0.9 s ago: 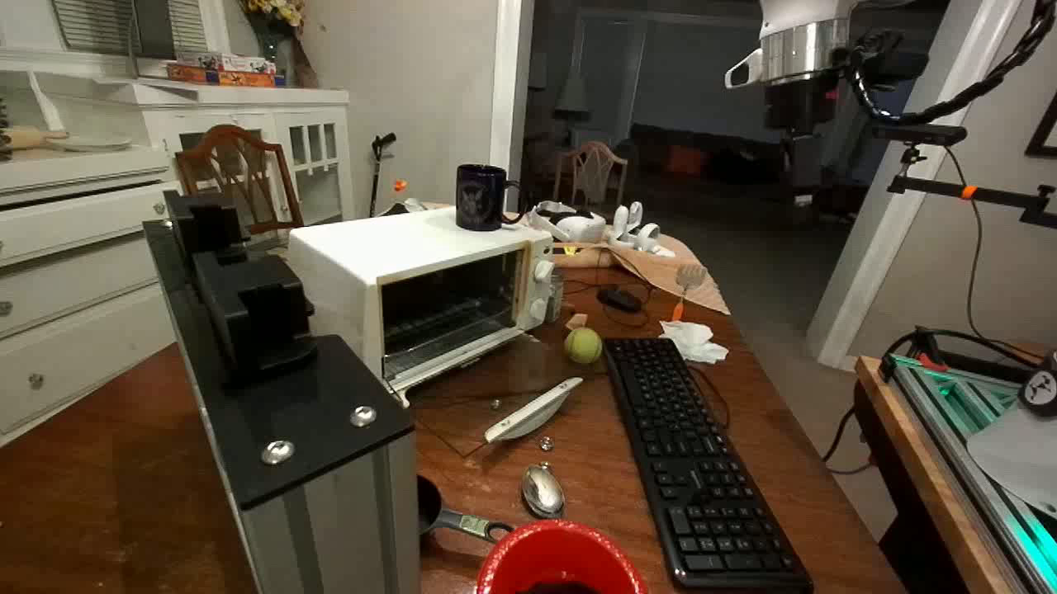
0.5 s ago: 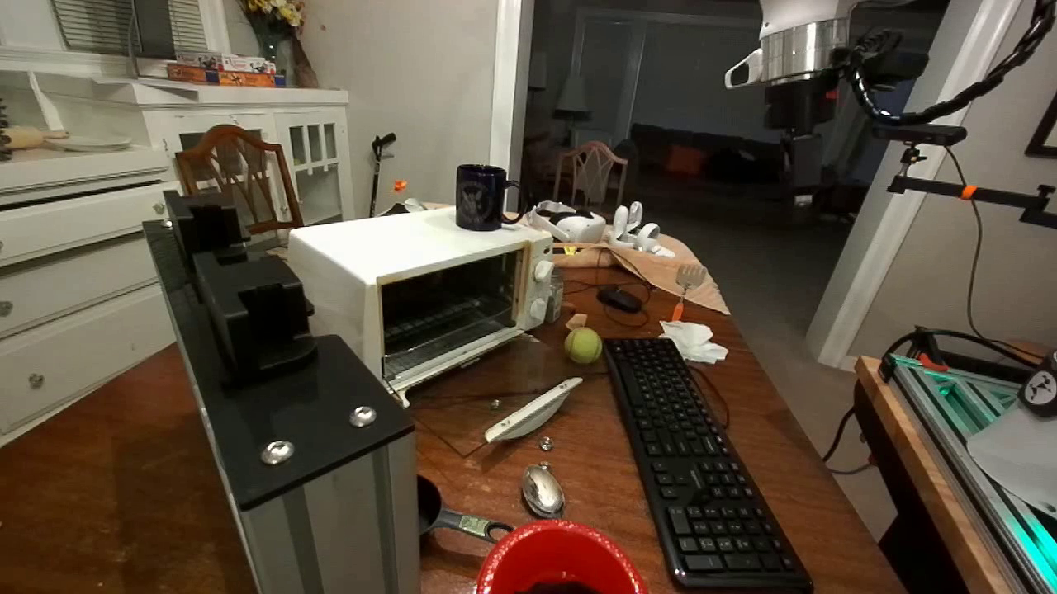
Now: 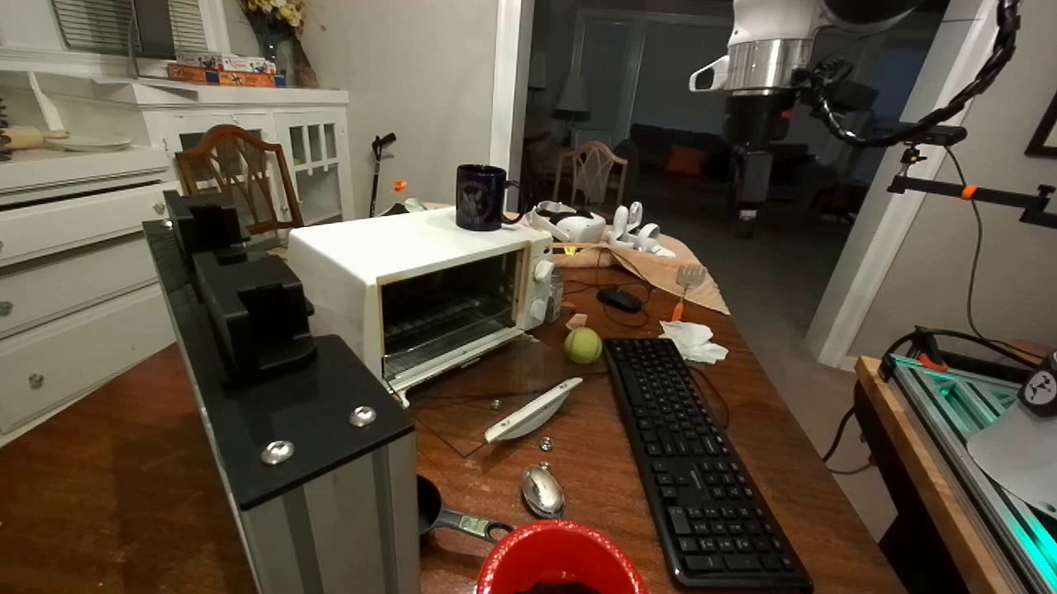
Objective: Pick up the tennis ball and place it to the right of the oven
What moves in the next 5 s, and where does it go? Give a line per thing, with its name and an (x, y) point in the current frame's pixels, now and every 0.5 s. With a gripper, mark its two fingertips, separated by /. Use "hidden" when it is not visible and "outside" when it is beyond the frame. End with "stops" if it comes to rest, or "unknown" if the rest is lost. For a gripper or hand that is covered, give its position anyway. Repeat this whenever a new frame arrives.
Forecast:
gripper: (734, 221)/(743, 237) (677, 245)/(703, 259) (628, 254)/(655, 274) (625, 273)/(649, 291) (623, 277)/(649, 295) (604, 301)/(636, 321) (586, 316)/(620, 337) (577, 322)/(610, 345) (573, 332)/(605, 356) (572, 341)/(594, 359) (571, 334)/(592, 351)

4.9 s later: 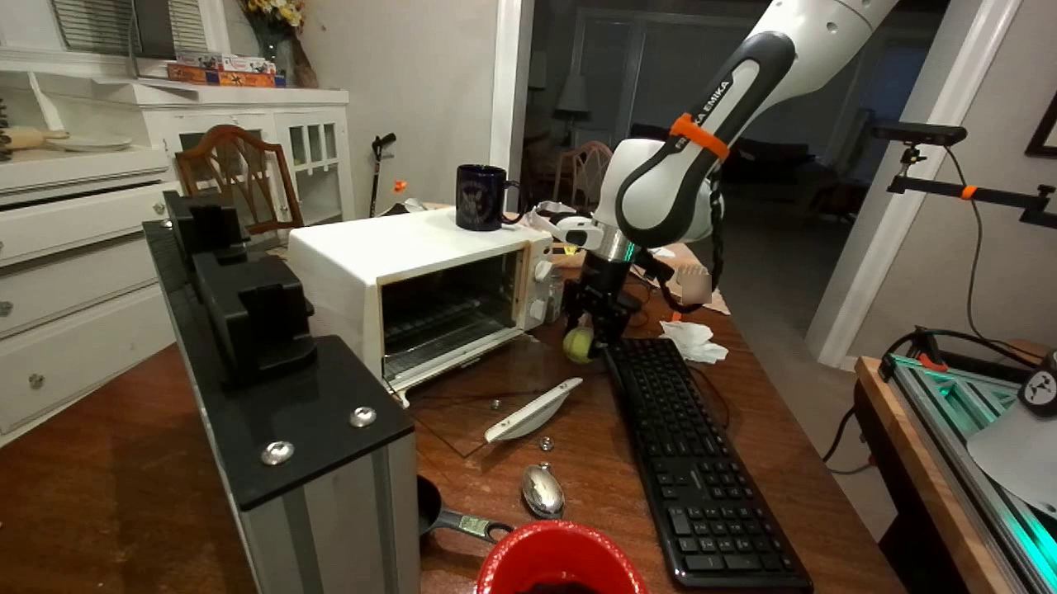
yellow-green tennis ball: (581, 345) (598, 308) (606, 270) (578, 241) (565, 231) (562, 238) (559, 248) (556, 256) (553, 261) stops
gripper: (570, 339)/(592, 356) (588, 303)/(604, 319) (603, 265)/(608, 277) (580, 236)/(575, 245) (569, 228)/(556, 234) (570, 235)/(553, 238) (566, 250)/(547, 252) (565, 257)/(545, 258) (561, 262)/(541, 263) (560, 263)/(539, 264) (554, 241)/(526, 243)

